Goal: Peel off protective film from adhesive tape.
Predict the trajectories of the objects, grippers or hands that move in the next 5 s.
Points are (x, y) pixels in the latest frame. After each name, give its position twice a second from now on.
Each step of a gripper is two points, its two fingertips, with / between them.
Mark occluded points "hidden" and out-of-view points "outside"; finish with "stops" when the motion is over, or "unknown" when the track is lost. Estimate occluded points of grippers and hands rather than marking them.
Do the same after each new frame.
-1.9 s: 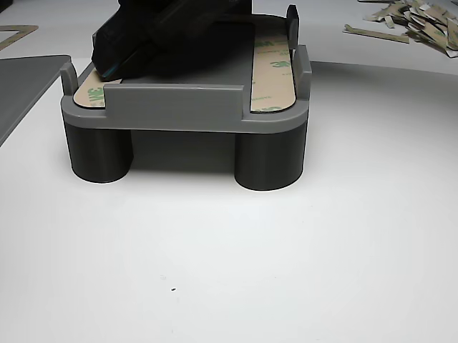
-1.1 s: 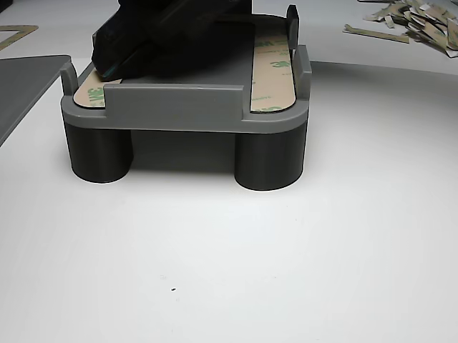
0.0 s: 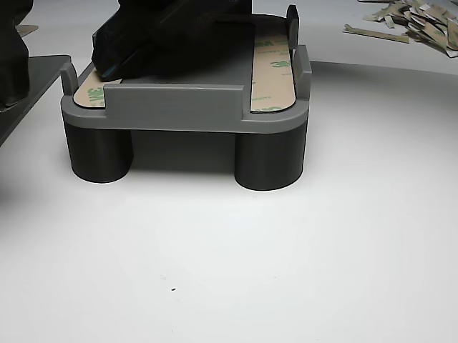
left gripper: (2, 109)/(10, 105) (25, 114)/(33, 109) (48, 118)/(56, 113) (55, 119)/(64, 114) (59, 119)/(69, 114) (61, 122)/(70, 117) (62, 125)/(71, 120) stops

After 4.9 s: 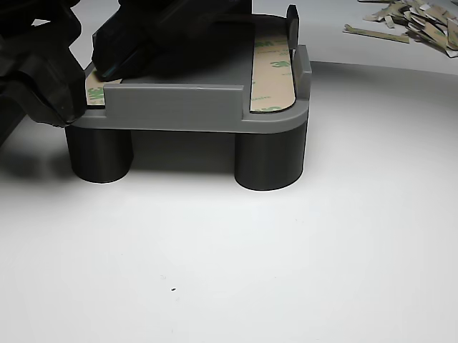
left gripper: (65, 126)/(74, 120) (66, 125)/(75, 120) (66, 125)/(75, 119) (66, 123)/(76, 117) (66, 121)/(75, 116) (66, 120)/(76, 115) (69, 117)/(78, 112) (73, 115)/(82, 110) (77, 114)/(86, 109) (66, 117)/(76, 112) (62, 118)/(72, 113)

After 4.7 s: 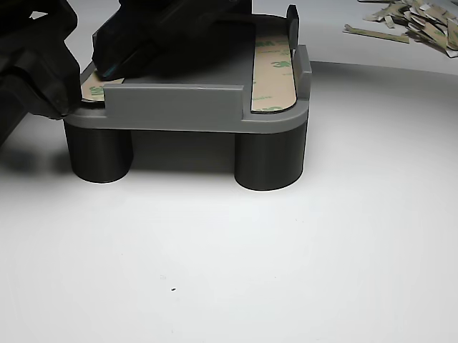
left gripper: (61, 118)/(70, 113) (63, 118)/(73, 113) (66, 119)/(75, 114) (65, 123)/(74, 117) (63, 127)/(73, 121) (64, 127)/(73, 121) (66, 124)/(75, 118) (68, 121)/(77, 116) (69, 119)/(79, 114) (73, 117)/(83, 112) (77, 114)/(86, 110)

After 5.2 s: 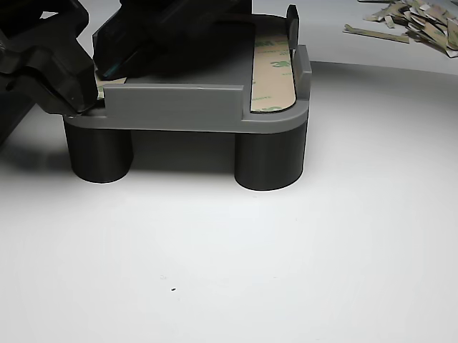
left gripper: (79, 114)/(88, 109) (75, 116)/(84, 111) (70, 117)/(80, 112) (68, 117)/(77, 112) (68, 114)/(78, 109) (69, 111)/(78, 106) (70, 109)/(79, 104) (70, 109)/(79, 104) (64, 117)/(74, 111) (59, 124)/(68, 119) (60, 124)/(70, 119)

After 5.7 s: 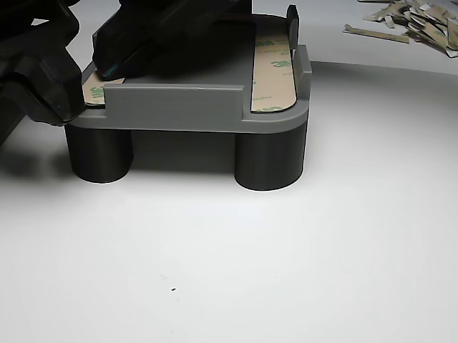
left gripper: (63, 124)/(72, 119) (65, 122)/(74, 117) (67, 120)/(76, 115) (69, 118)/(78, 113) (71, 116)/(80, 111) (72, 116)/(81, 111) (72, 116)/(81, 111) (71, 115)/(80, 110) (67, 112)/(77, 107) (65, 112)/(74, 107) (63, 112)/(72, 107)

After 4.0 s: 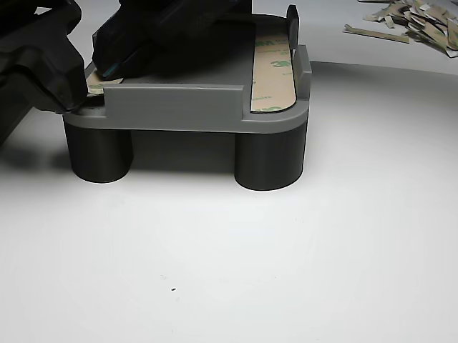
left gripper: (67, 112)/(77, 107) (65, 112)/(74, 107) (63, 112)/(72, 107) (64, 111)/(73, 106) (71, 108)/(80, 102) (77, 104)/(86, 99) (76, 101)/(85, 95) (73, 98)/(82, 92) (70, 94)/(79, 89) (73, 94)/(82, 89) (76, 94)/(85, 89)

